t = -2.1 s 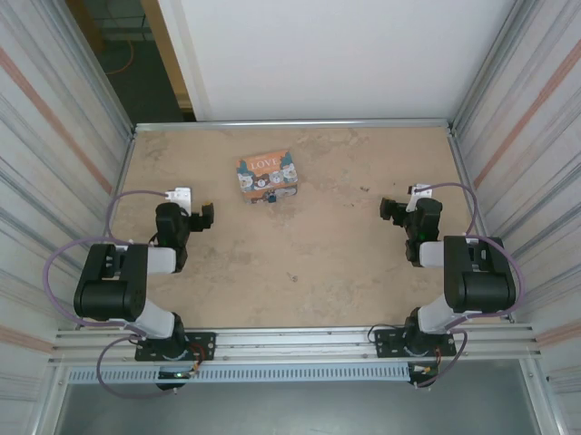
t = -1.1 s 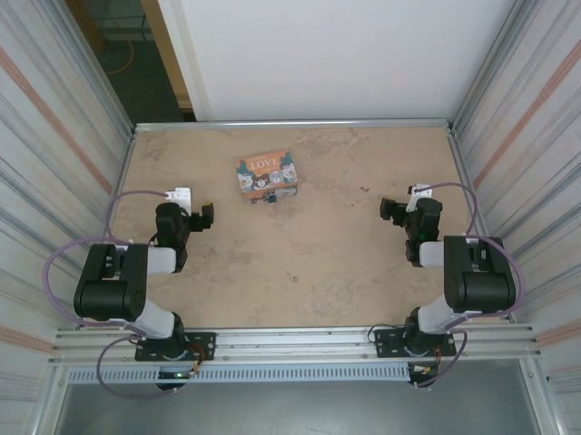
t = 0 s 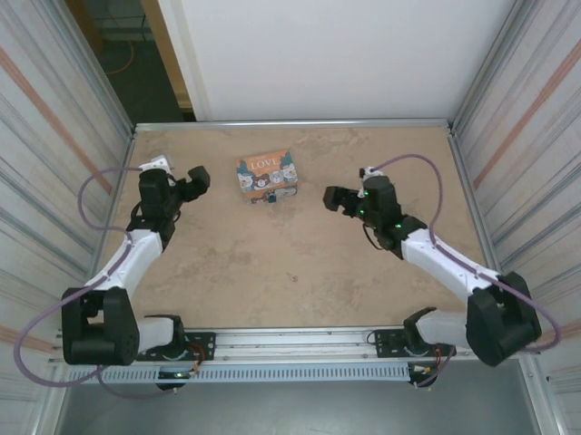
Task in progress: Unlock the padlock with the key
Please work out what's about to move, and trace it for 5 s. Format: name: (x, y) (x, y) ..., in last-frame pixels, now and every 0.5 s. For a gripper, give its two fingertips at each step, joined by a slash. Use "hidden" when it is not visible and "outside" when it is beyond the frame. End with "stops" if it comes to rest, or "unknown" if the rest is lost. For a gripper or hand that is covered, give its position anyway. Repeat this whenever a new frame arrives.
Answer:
orange LOVE tin box: (267, 177) (267, 177) (267, 177) (269, 177) (283, 187) (303, 199) stops
small blue padlock: (271, 198) (271, 198) (271, 198) (273, 198) (283, 208) (298, 220) (300, 222) (300, 222) hidden hidden hidden
robot's left gripper: (175, 183)/(202, 171) (209, 189)/(228, 174) (235, 183)/(253, 169) (244, 183)/(262, 171) (257, 189)/(277, 178) (278, 195)/(299, 187) (250, 188)/(272, 180) (221, 209)/(246, 204) (212, 209)/(239, 204) stops
robot's right gripper: (330, 191)/(358, 195) (286, 183)/(314, 188) (280, 172)/(306, 179) (273, 172)/(298, 176) (287, 193)/(311, 196) (304, 214)/(332, 216) (315, 222)/(343, 222) (291, 268)/(308, 266) (289, 273)/(299, 273) (292, 276)/(299, 276) (290, 277)/(295, 277)

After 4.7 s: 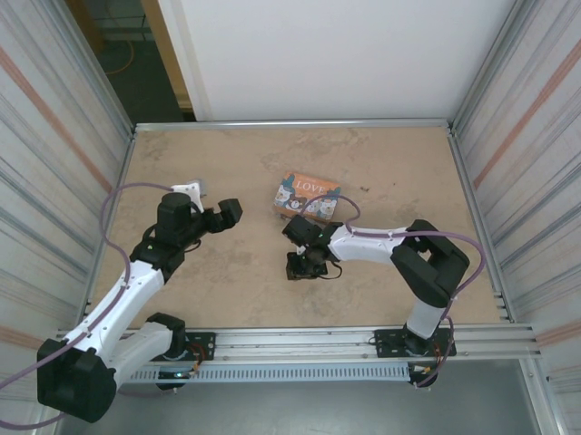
small key: hidden hidden hidden (295, 241) (303, 215) (305, 209) (304, 207) (301, 203) (294, 197) stops
robot's left gripper: (211, 209)/(238, 204) (210, 210)/(237, 205) (202, 208)/(228, 202) (219, 195)/(237, 191) (268, 193)/(281, 195) (289, 197)/(299, 199) (300, 197)/(305, 198) (304, 197)/(304, 197) (294, 190)/(294, 190) stops
robot's right gripper: (292, 277)/(298, 276) (291, 278)/(293, 278) (293, 273)/(293, 273) (296, 235)/(296, 235) (308, 209)/(309, 209) (309, 206)/(309, 206) (307, 206)/(307, 206) (309, 203)/(313, 203) (317, 205)/(323, 202) (294, 203)/(299, 201) (292, 202)/(295, 201)

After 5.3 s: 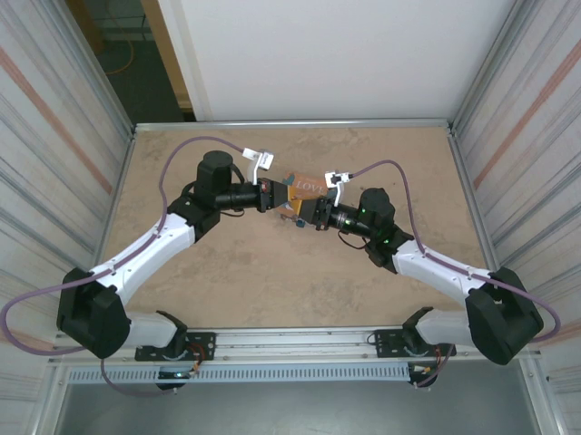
small key: (294, 199) (294, 199) (294, 199) (294, 199) (293, 199) (297, 201) (307, 204) (318, 208) stops
robot's left gripper: (295, 192)/(295, 192) (295, 192)/(295, 192) (295, 192)/(295, 192) (295, 192)/(295, 192) (294, 191)/(295, 192) (294, 191)/(294, 192) (274, 182)/(284, 187) (253, 210)/(269, 215) (260, 225)/(275, 226) (276, 228)/(291, 230) (286, 229)/(299, 230)
robot's right gripper: (293, 202)/(294, 201) (294, 202)/(296, 201) (294, 202)/(296, 201) (293, 203)/(295, 202) (291, 203)/(293, 202) (292, 203)/(292, 203) (305, 202)/(305, 202) (322, 211)/(323, 211) stops

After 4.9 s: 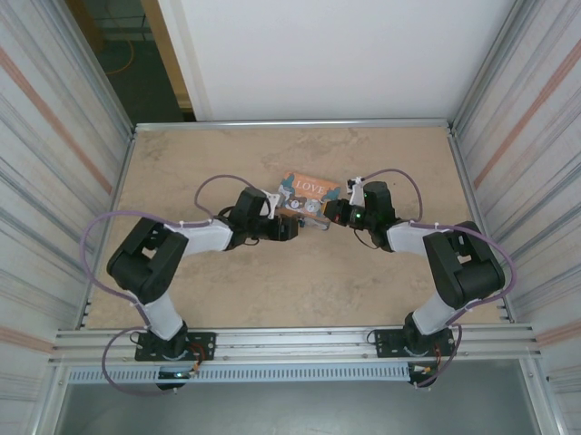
orange LOVE tin box: (307, 200) (307, 200) (307, 200) (308, 199) (309, 198) (311, 196) (311, 198) (313, 204) (313, 207) stops
small key: (321, 205) (321, 205) (320, 205) (320, 205) (320, 205) (319, 205) (322, 203) (329, 221) (329, 231) (326, 234) (324, 237)
robot's left gripper: (286, 228)/(298, 230) (289, 227)/(301, 228) (292, 221)/(304, 223) (294, 220)/(305, 221) (299, 221)/(308, 222) (301, 220)/(308, 220) (302, 221)/(307, 221) (305, 227)/(310, 227) stops
robot's right gripper: (322, 208)/(322, 208) (321, 208)/(321, 208) (320, 208)/(320, 208) (319, 208)/(320, 208) (319, 208)/(319, 208) (318, 208)/(319, 209) (320, 210)/(320, 210) (332, 223)/(332, 222) (326, 249)/(326, 249) (323, 247)/(323, 247) (323, 245)/(323, 244)

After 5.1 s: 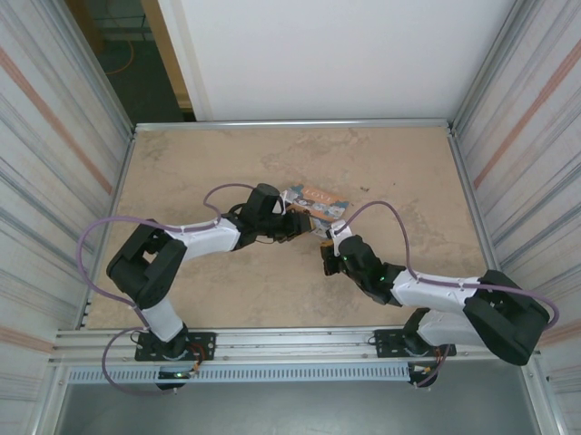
orange LOVE tin box: (314, 211) (314, 211) (314, 211) (314, 211) (314, 211) (313, 209) (312, 208) (309, 205) (307, 202) stops
small key: (323, 238) (323, 235) (320, 232) (320, 231) (320, 231) (319, 230) (318, 229) (316, 224) (314, 219) stops
robot's right gripper: (323, 244)/(323, 244) (324, 240)/(324, 240) (322, 238)/(322, 237) (322, 237)/(322, 237) (321, 236)/(322, 236) (321, 235)/(322, 235) (318, 233)/(319, 233) (316, 230)/(316, 230) (311, 224)/(311, 224) (310, 222)/(311, 222) (307, 225)/(307, 225)

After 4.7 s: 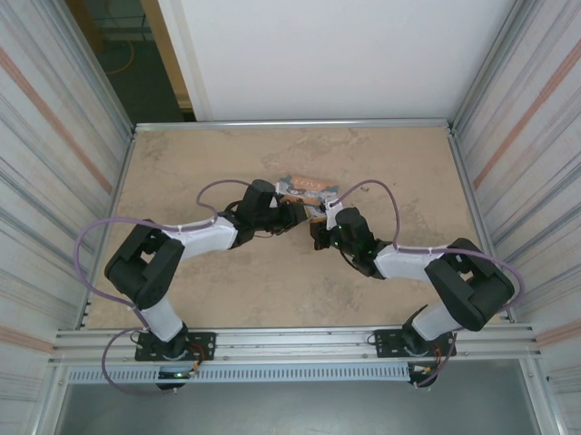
orange LOVE tin box: (306, 199) (306, 200) (307, 201) (303, 201) (294, 200) stops
small blue padlock: (302, 217) hidden hidden hidden (289, 220) stops
small key: (312, 217) (310, 223) (308, 228) (304, 228) (296, 226) (294, 227) stops
robot's left gripper: (305, 219)/(309, 217) (302, 225)/(306, 223) (303, 229)/(307, 227) (298, 230)/(307, 225) (273, 217)/(282, 212) (262, 227)/(268, 220) (267, 230)/(272, 222) (275, 233)/(279, 226) (282, 231)/(285, 225) (286, 228)/(288, 224) (287, 224)/(288, 222)
robot's right gripper: (310, 222)/(310, 222) (307, 229)/(307, 229) (308, 233)/(308, 233) (303, 231)/(304, 231) (296, 228)/(296, 228) (293, 232)/(293, 233) stops

